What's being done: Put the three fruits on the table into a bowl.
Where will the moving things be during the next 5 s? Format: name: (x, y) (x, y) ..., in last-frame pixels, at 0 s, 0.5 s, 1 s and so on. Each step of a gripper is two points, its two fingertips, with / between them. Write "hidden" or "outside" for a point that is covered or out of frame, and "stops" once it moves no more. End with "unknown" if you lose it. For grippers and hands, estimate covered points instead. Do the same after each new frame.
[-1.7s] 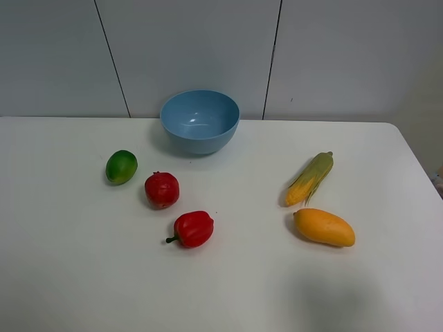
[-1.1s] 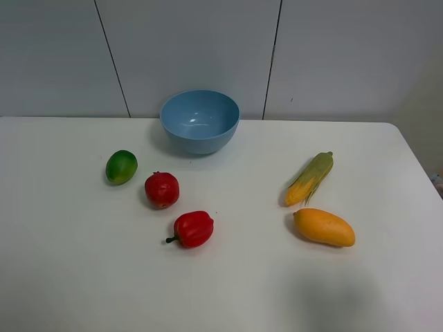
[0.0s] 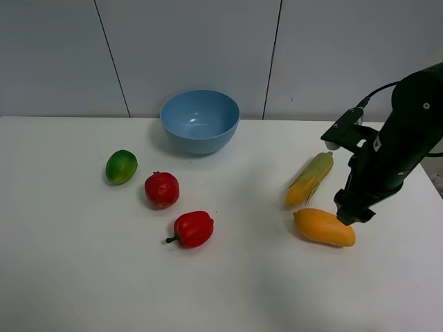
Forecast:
orange mango: (324, 228) (324, 228) (324, 228) (325, 230) (317, 181) (279, 137) (224, 104) (208, 114) (201, 128) stops
right gripper: (342, 219)/(341, 202) (325, 226)/(329, 205) (315, 248)/(329, 212) (317, 251)/(330, 218) (306, 201)/(322, 172) (266, 154)/(285, 129) (211, 118)/(231, 98) (194, 108)/(217, 90) (194, 68)/(212, 51) outside outside

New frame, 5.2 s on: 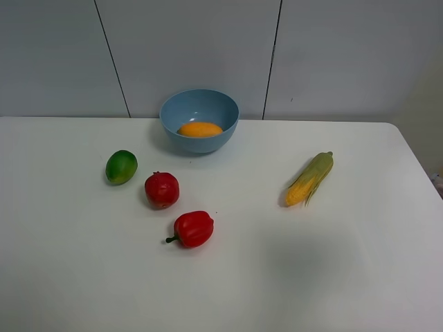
left gripper: outside outside outside outside outside outside outside (27, 135)/(43, 126) (49, 164)/(86, 145) (85, 166)/(121, 150) (105, 170)/(135, 158)

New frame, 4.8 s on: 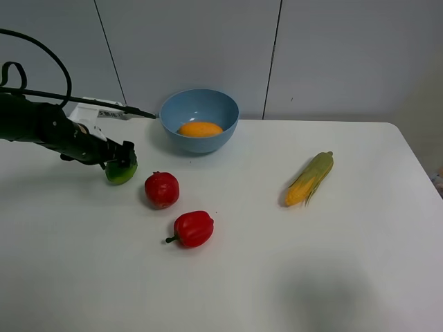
orange mango: (200, 131) (200, 131) (200, 131) (200, 131) (200, 131) (201, 129) (202, 124) (203, 123) stops
green lime: (121, 167) (121, 167) (120, 167) (120, 150) (142, 107) (178, 93) (194, 124) (199, 134) stops
red pomegranate: (162, 190) (162, 190) (162, 190) (162, 190) (162, 190) (162, 190) (162, 190) (162, 190) (162, 190) (162, 190) (163, 177)
left gripper: (105, 170)/(134, 157) (105, 171)/(137, 161) (106, 172)/(138, 165) (110, 159)/(136, 151) (138, 122)/(159, 109) (175, 102)/(196, 89) (190, 113)/(212, 102) (182, 130)/(208, 123) (163, 151)/(196, 147) (144, 171)/(184, 172) (140, 168)/(181, 170)

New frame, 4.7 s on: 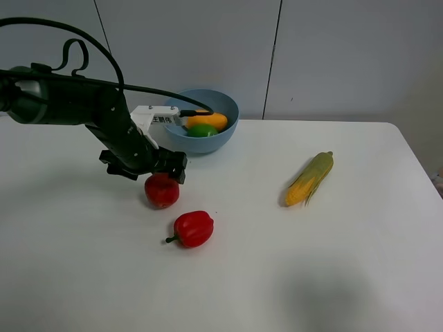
green lime: (202, 134) (202, 134) (202, 134) (202, 134) (202, 134) (208, 132) (215, 129) stops
red pomegranate: (162, 190) (164, 170) (165, 151) (170, 133) (183, 116) (183, 121) (186, 127) stops
left gripper: (137, 178)/(180, 181) (142, 163)/(182, 164) (146, 147)/(184, 148) (153, 131)/(188, 132) (168, 114)/(199, 114) (169, 98)/(207, 97) (165, 59)/(196, 55) outside outside outside outside

